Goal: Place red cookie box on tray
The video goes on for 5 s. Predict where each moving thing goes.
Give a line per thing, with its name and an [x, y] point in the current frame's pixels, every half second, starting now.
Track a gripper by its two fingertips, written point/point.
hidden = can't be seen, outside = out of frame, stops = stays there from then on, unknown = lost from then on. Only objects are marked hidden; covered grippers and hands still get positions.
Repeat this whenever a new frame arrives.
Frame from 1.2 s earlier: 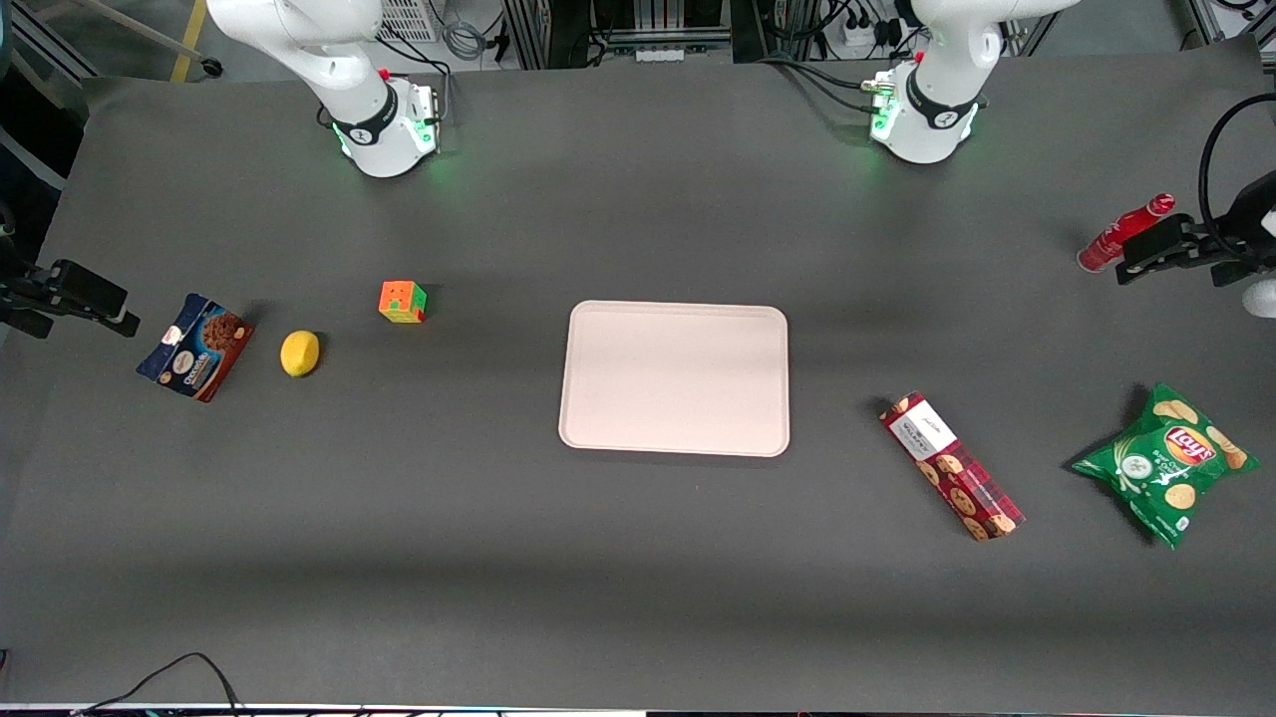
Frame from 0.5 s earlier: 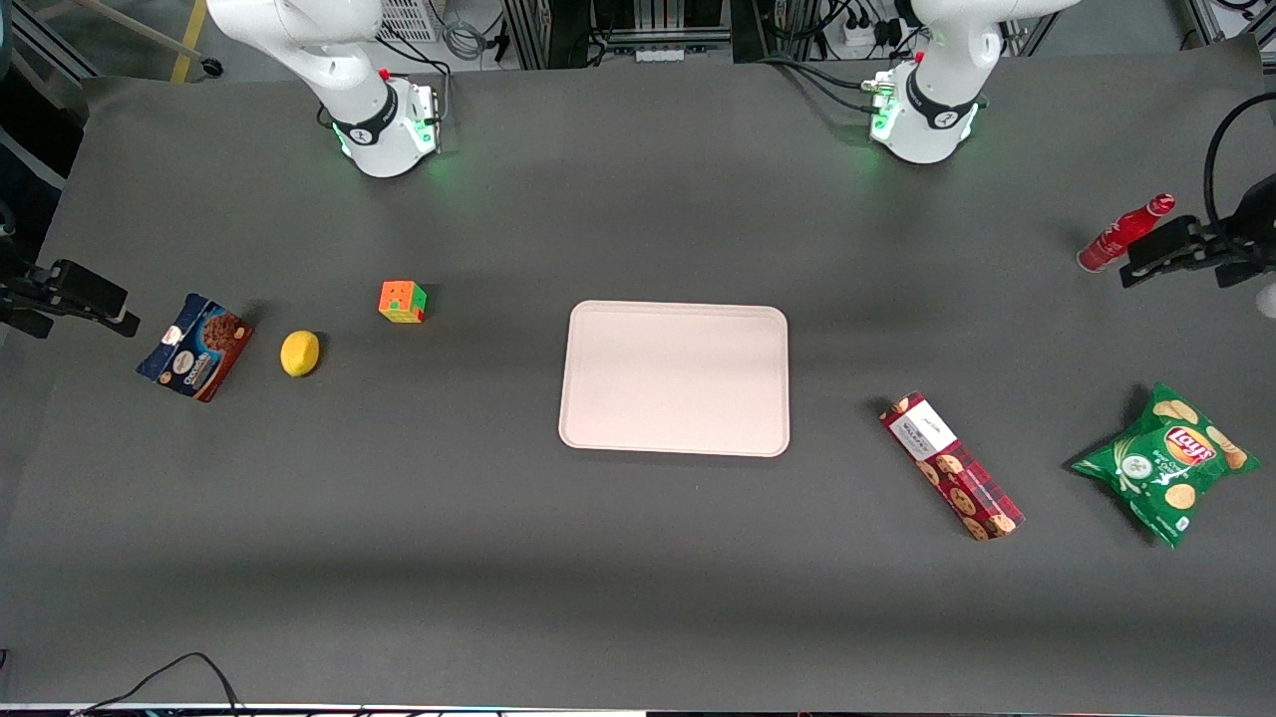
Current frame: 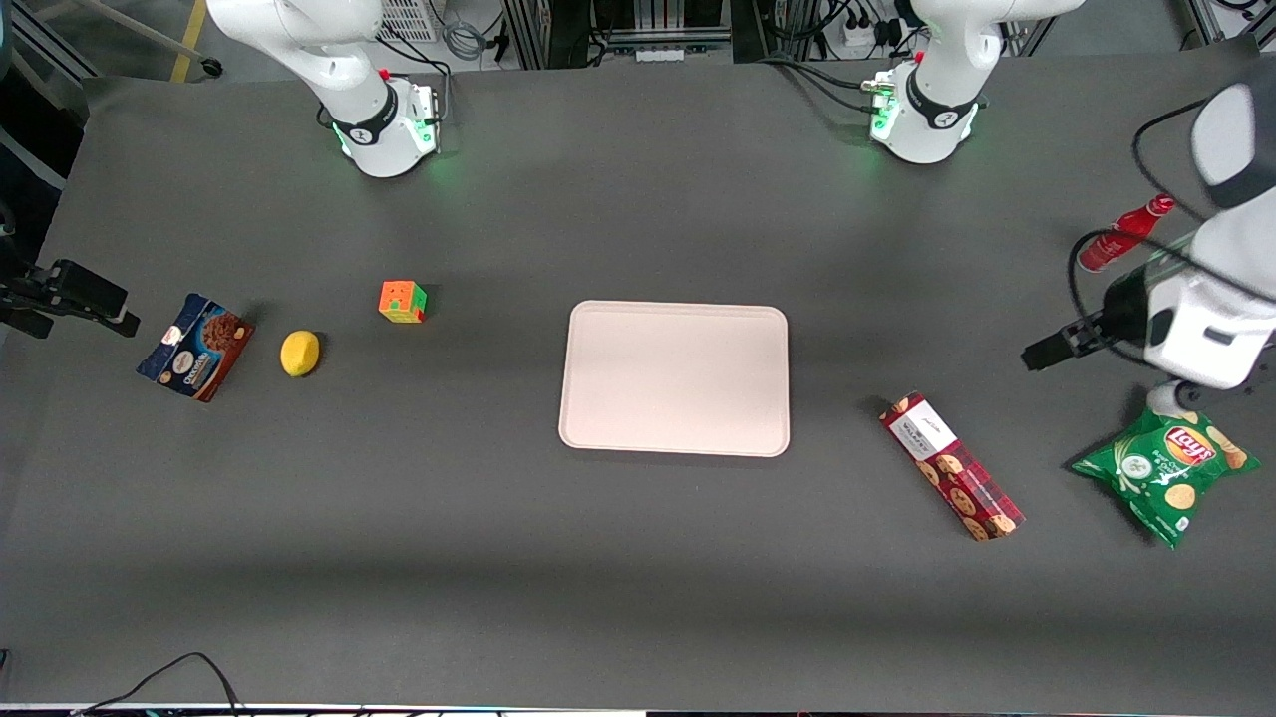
red cookie box: [953, 466] [953, 466] [953, 466] [953, 466] [952, 466] [952, 450] [941, 426] [854, 361] [787, 353] [766, 363] [762, 367]
gripper: [1027, 363]/[1091, 336] [974, 414]/[1025, 381] [941, 445]/[986, 413] [915, 465]/[957, 435] [930, 462]/[961, 444] [935, 457]/[952, 448] [925, 417]/[946, 413] [834, 339]/[858, 341] [760, 328]/[783, 329] [753, 350]/[773, 349] [746, 352]/[765, 352]

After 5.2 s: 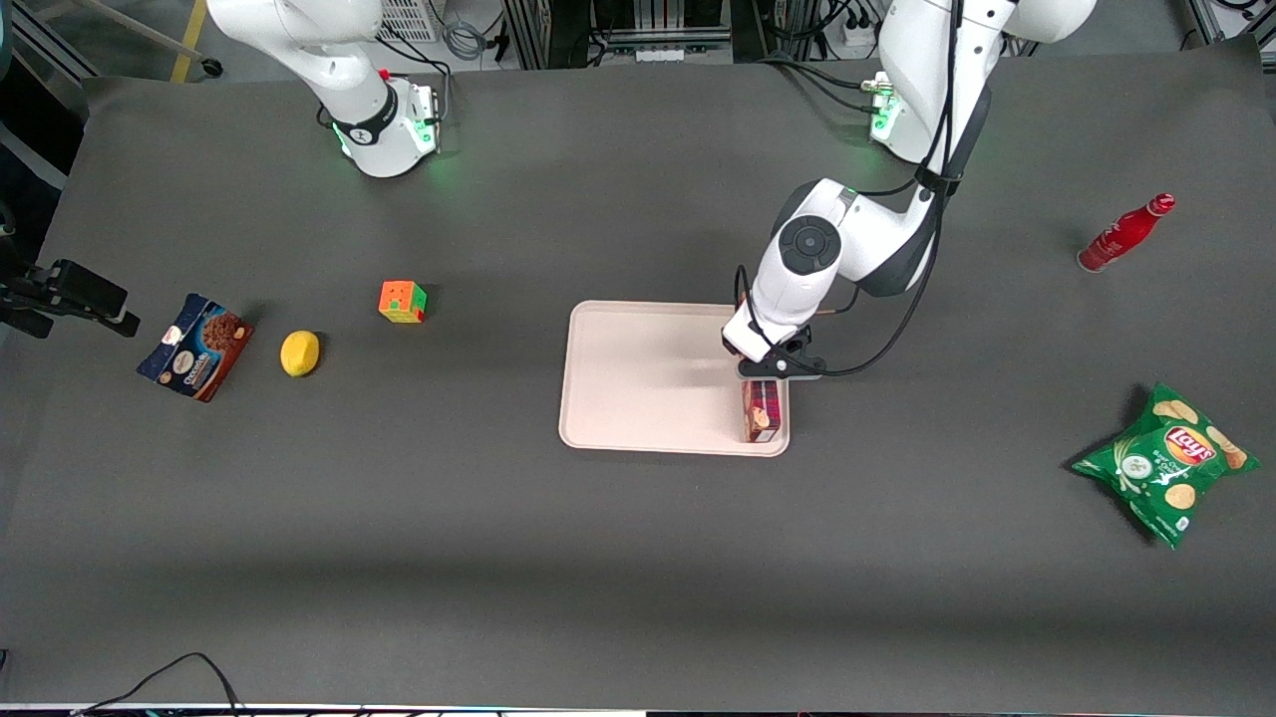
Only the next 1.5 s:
gripper: [747, 357]/[765, 356] [741, 361]/[775, 360] [732, 366]/[784, 361] [837, 388]/[901, 387]

